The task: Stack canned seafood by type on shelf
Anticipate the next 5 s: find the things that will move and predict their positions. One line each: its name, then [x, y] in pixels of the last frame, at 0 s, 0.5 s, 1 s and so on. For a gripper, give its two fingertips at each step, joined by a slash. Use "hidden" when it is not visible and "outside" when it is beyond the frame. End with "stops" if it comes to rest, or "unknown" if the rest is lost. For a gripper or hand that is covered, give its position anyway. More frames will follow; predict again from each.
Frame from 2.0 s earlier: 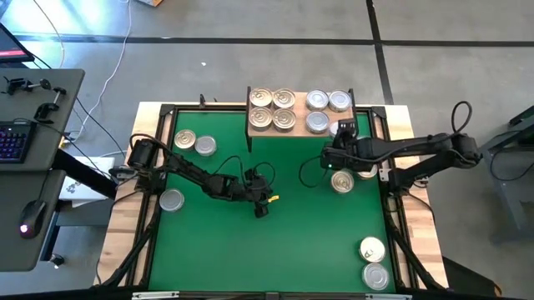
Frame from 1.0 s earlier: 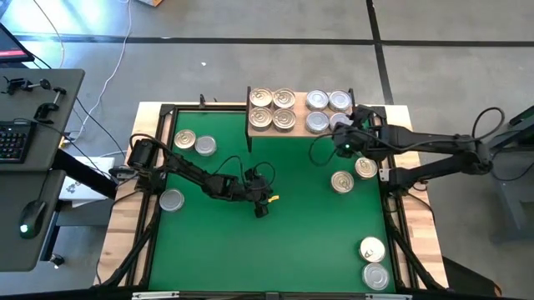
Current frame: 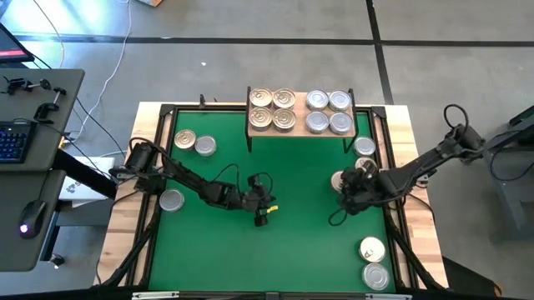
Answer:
gold can with pink label: [342, 182] [324, 186] [298, 200] [289, 213] [285, 214] [289, 208] [293, 205] [292, 204] hidden hidden [296, 208]
robot's left gripper: [276, 199]/[276, 199] [278, 201]/[278, 201] [277, 201]/[277, 201] [276, 214]/[276, 214] [275, 221]/[275, 221] [285, 223]/[285, 223] [289, 227]/[289, 227] [270, 214]/[270, 214] stops
robot's right gripper: [341, 184]/[346, 178] [316, 199]/[316, 198] [296, 202]/[296, 202] [301, 217]/[301, 217] [292, 196]/[293, 193] [302, 216]/[303, 212] [302, 215]/[304, 208] [290, 212]/[293, 195] [285, 207]/[291, 192] [289, 209]/[292, 194] [294, 211]/[292, 195]

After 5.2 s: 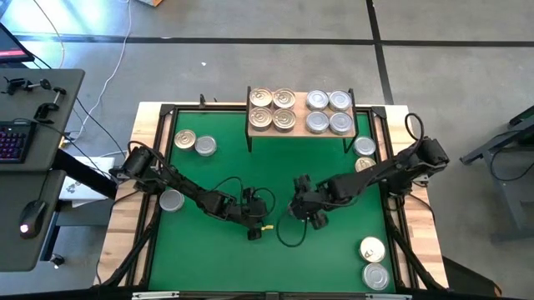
gold can with pink label: [296, 208] hidden hidden hidden [264, 97] [263, 93] stops
robot's left gripper: [269, 214]/[269, 214] [269, 214]/[269, 214] [252, 213]/[252, 213] [245, 209]/[245, 209] [245, 207]/[245, 207] [245, 206]/[245, 206] [245, 207]/[245, 207] [246, 206]/[246, 206] [236, 210]/[236, 210] [178, 205]/[178, 205] [200, 205]/[200, 205]
robot's right gripper: [302, 210]/[296, 196] [297, 212]/[291, 199] [278, 187]/[275, 177] [264, 101]/[265, 91] [262, 97]/[262, 88] [259, 98]/[260, 82] [259, 100]/[262, 83] [257, 117]/[259, 104] [277, 215]/[276, 207] [281, 222]/[281, 215] [281, 222]/[280, 214]

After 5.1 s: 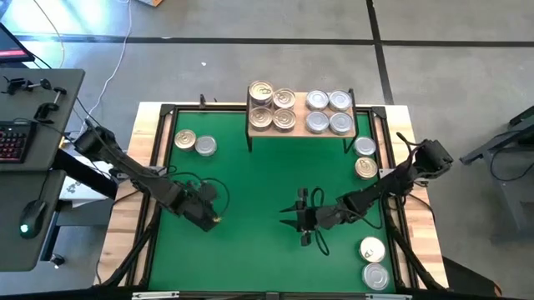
silver can: hidden hidden hidden [229, 219] [229, 217] [234, 212] [236, 204] [239, 190] stops
robot's left gripper: [211, 206]/[211, 206] [217, 201]/[217, 201] [221, 204]/[221, 204] [238, 197]/[238, 197] [230, 207]/[230, 207] [235, 201]/[235, 201] [234, 198]/[234, 198] [233, 197]/[233, 197] [232, 181]/[232, 181] [239, 178]/[239, 178] [243, 180]/[243, 180]
robot's right gripper: [280, 220]/[279, 212] [277, 216]/[277, 208] [276, 215]/[276, 208] [274, 212]/[274, 204] [274, 213]/[274, 206] [269, 215]/[269, 207] [250, 225]/[246, 210] [245, 206]/[240, 192] [249, 191]/[245, 177] [246, 205]/[240, 191] [248, 189]/[242, 175]

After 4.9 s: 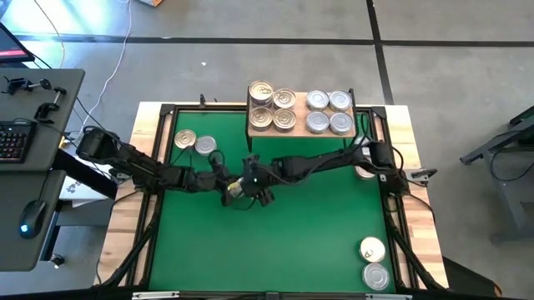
robot's left gripper: [242, 178]/[242, 178] [244, 177]/[244, 177] [227, 169]/[227, 169] [227, 179]/[227, 179] [230, 182]/[230, 182] stops
robot's right gripper: [249, 189]/[244, 175] [245, 194]/[240, 180] [244, 197]/[240, 185] [250, 196]/[248, 189] [276, 128]/[276, 121] [288, 104]/[289, 97] [311, 92]/[313, 85] [327, 92]/[329, 85] [335, 91]/[337, 84] [337, 100]/[338, 93] [336, 100]/[338, 93]

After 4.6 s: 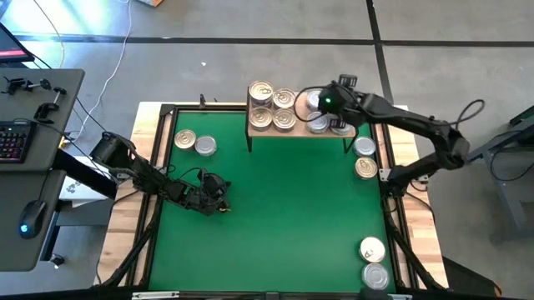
gold can with pink label: [372, 249] [372, 249] [372, 249] [372, 249] [372, 249] [368, 248] [357, 245] [319, 216] [319, 216] [290, 205] [284, 203]
robot's left gripper: [231, 184]/[231, 184] [232, 184]/[232, 184] [232, 184]/[232, 184] [233, 184]/[233, 184] [235, 185]/[235, 185] [239, 185]/[239, 185] [239, 183]/[239, 183] [240, 183]/[240, 183] [265, 193]/[265, 193] [276, 200]/[276, 200] [274, 195]/[274, 195]
robot's right gripper: [336, 99]/[338, 92] [335, 100]/[337, 93] [336, 107]/[338, 96] [331, 116]/[335, 105] [336, 196]/[338, 186] [368, 250]/[371, 243] [353, 239]/[356, 235] [314, 222]/[314, 217] [334, 228]/[335, 223] [305, 195]/[306, 190] [301, 227]/[301, 222]

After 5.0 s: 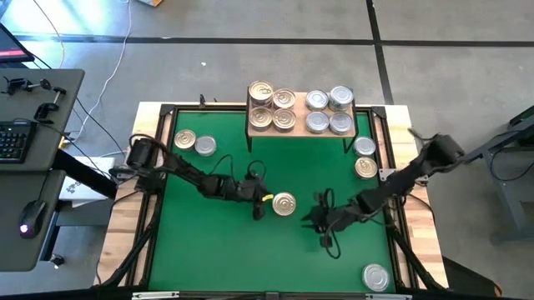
gold can with pink label: [284, 203] [284, 203] [284, 203] [284, 203] [285, 199] [287, 192] [288, 186] [288, 181] [287, 183] [288, 187] [290, 194]
robot's left gripper: [274, 195]/[274, 195] [278, 195]/[278, 195] [278, 191]/[278, 191] [284, 194]/[284, 194] [283, 192]/[283, 192] [280, 193]/[280, 193] [285, 190]/[285, 190] [284, 180]/[284, 180] [285, 178]/[285, 178] [285, 178]/[285, 178] [281, 180]/[281, 180]
robot's right gripper: [301, 227]/[301, 222] [292, 227]/[292, 219] [292, 227]/[292, 219] [292, 227]/[291, 219] [292, 228]/[291, 220] [289, 216]/[288, 202] [297, 194]/[293, 181] [298, 190]/[292, 175] [293, 203]/[288, 187] [288, 191]/[283, 175] [288, 194]/[284, 183]

